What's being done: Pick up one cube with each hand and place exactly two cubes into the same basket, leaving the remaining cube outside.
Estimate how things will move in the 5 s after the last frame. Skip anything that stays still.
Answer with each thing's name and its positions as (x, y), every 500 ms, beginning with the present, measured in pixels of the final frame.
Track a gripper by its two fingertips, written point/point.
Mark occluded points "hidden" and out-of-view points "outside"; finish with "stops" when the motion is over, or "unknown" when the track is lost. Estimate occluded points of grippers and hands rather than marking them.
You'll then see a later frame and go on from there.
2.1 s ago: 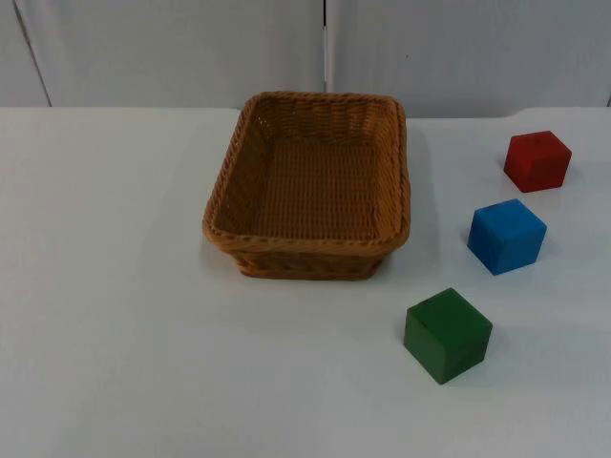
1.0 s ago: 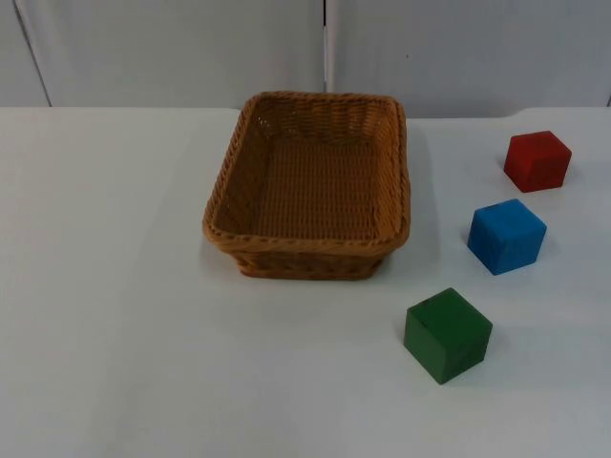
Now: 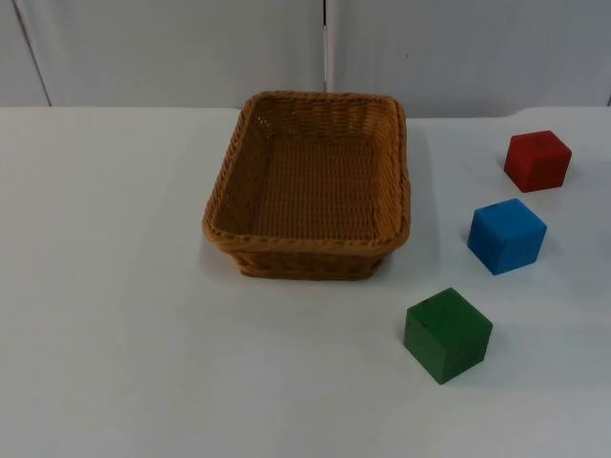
robot's left gripper: outside outside outside (129, 54)/(218, 83) (306, 143)/(386, 211) (402, 240)/(473, 335) (441, 264)/(510, 355) (449, 296)/(514, 385) (458, 315)/(524, 399) (453, 318)/(520, 400) (435, 305)/(495, 388)
robot's right gripper: outside outside outside outside (560, 55)/outside (503, 116)/(574, 96) (466, 161)/(532, 139) (455, 199)/(517, 176) (445, 216)/(505, 192) (441, 218)/(501, 194) (440, 216)/(500, 193)

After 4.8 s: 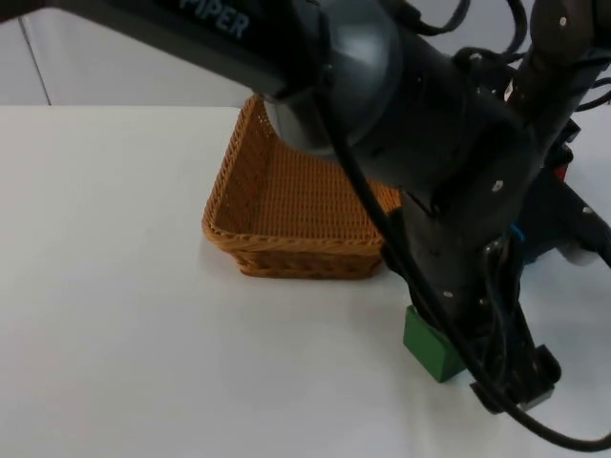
green cube: (447, 335) (446, 335) (446, 335) (450, 341) (455, 343) (464, 279) (472, 208) (464, 211) (366, 168) (356, 146) (320, 163)
blue cube: (507, 236) (507, 236) (507, 236) (507, 236) (528, 181) (568, 83) (586, 24) (577, 27) (564, 24) (502, 45) (433, 64)
robot's left gripper: (441, 309)/(502, 392) (436, 312)/(495, 395) (437, 322)/(493, 405) (437, 322)/(492, 405) (448, 338)/(480, 384) (451, 261)/(490, 305) (453, 189)/(501, 230) (443, 193)/(490, 234) (351, 157)/(393, 186) (340, 132)/(380, 159) (306, 156)/(343, 178)
robot's right gripper: (440, 216)/(500, 193) (440, 216)/(500, 193) (443, 222)/(504, 200) (457, 249)/(510, 235) (482, 180)/(519, 169) (523, 46)/(567, 35) (537, 21)/(583, 9) (523, 23)/(565, 11) (518, 20)/(560, 7) (454, 46)/(490, 38) (378, 68)/(410, 62)

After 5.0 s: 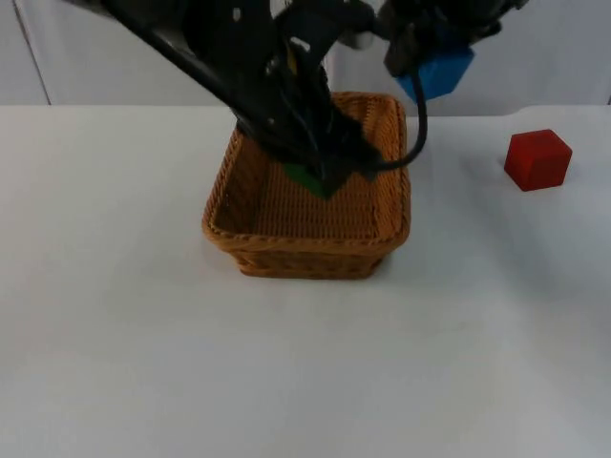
green cube: (320, 163) (317, 198) (311, 194) (311, 201) (318, 201) stops
blue cube: (433, 64) (371, 97) (368, 116) (369, 117) (321, 135) (313, 137) stops
robot's left gripper: (306, 156)/(343, 178) (309, 192)/(342, 216) (296, 185)/(329, 208) (293, 184)/(330, 208) (289, 184)/(332, 212) (274, 107)/(323, 136) outside outside outside outside outside
robot's right gripper: (378, 68)/(410, 62) (334, 91)/(365, 85) (333, 113)/(363, 106) (333, 114)/(364, 107) (327, 107)/(370, 98) outside outside outside outside outside outside

